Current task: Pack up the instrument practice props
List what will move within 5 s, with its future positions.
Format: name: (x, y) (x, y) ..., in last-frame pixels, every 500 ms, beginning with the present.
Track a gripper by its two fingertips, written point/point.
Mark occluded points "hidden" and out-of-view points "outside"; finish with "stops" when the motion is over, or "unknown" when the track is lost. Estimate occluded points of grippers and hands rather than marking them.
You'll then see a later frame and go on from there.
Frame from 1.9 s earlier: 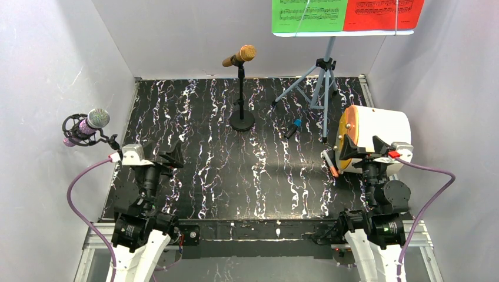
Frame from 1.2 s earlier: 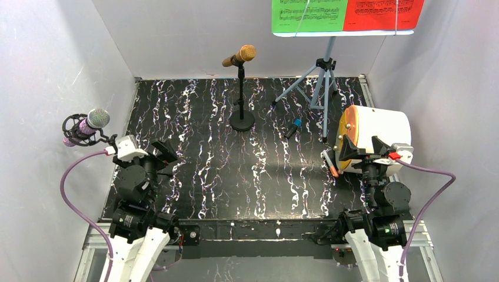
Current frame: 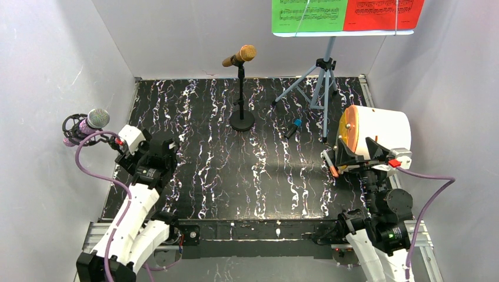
purple microphone on black tripod: (111, 144) (113, 142) (118, 135) (140, 120) (182, 117) (210, 121) (222, 126) (233, 130) (235, 137) stops
robot's left gripper: (124, 161)/(137, 143) (115, 158)/(122, 144) (125, 144)/(125, 143) (158, 124)/(159, 124) (208, 120)/(209, 120) (225, 128)/(226, 129) (240, 129)/(240, 129) (244, 132)/(245, 133) (240, 140)/(250, 144) (233, 143)/(245, 148) (230, 141)/(243, 144)
robot's right gripper: (340, 138)/(367, 137) (340, 139)/(366, 137) (340, 139)/(367, 138) (336, 137)/(361, 135) (312, 140)/(332, 136) (284, 144)/(296, 140) (256, 153)/(266, 149) (249, 156)/(257, 153) (245, 159)/(251, 155) stops

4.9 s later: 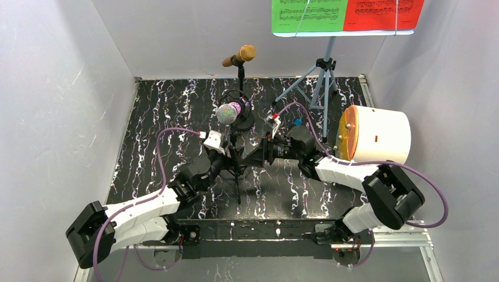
robot's left gripper: (230, 142)/(243, 146) (229, 138)/(243, 141) (232, 138)/(243, 142) (232, 139)/(243, 143) (232, 137)/(244, 143) (234, 130)/(243, 137) (242, 136)/(244, 138) stops

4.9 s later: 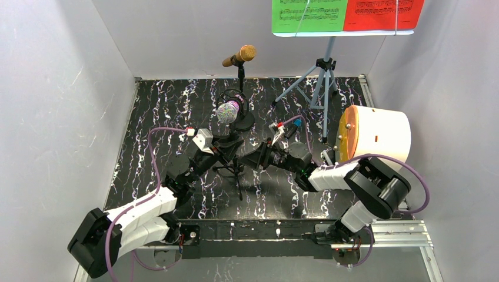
robot's right gripper: (238, 158)/(243, 155) (236, 157)/(239, 156) (238, 157)/(238, 156) (236, 157)/(237, 155) (238, 157)/(238, 153) (236, 153)/(236, 150) (236, 155)/(239, 147) (243, 151)/(250, 141) (238, 152)/(241, 147) (237, 150)/(238, 148) (236, 151)/(236, 150)

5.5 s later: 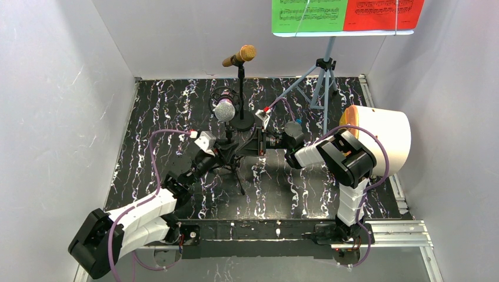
robot's right gripper: (236, 152)/(236, 151) (235, 152)/(235, 151) (237, 153)/(237, 150) (235, 156)/(236, 150) (235, 155)/(235, 150) (239, 157)/(245, 139) (240, 152)/(242, 147) (238, 149)/(238, 146) (236, 149)/(236, 148) stops

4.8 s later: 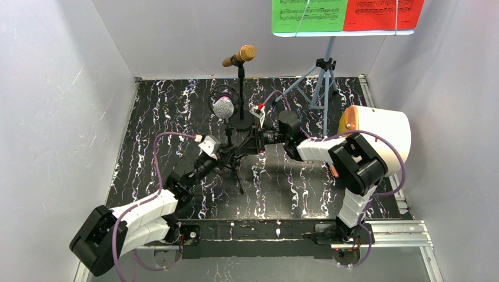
robot's right gripper: (235, 152)/(235, 150) (231, 153)/(232, 147) (232, 152)/(232, 148) (233, 154)/(234, 147) (237, 153)/(246, 136) (235, 150)/(240, 147) (234, 148)/(235, 148) stops

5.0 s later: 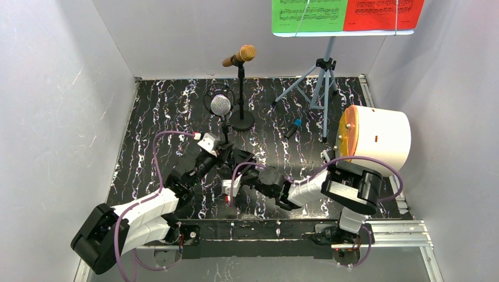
robot's right gripper: (232, 157)/(233, 148) (232, 162)/(240, 144) (235, 151)/(241, 145) (235, 148)/(238, 147) (234, 147)/(236, 147) (233, 150)/(235, 149) (233, 152)/(235, 147) (235, 152)/(236, 146) (233, 149)/(241, 131) (225, 131)/(236, 118) (225, 130)/(226, 128)

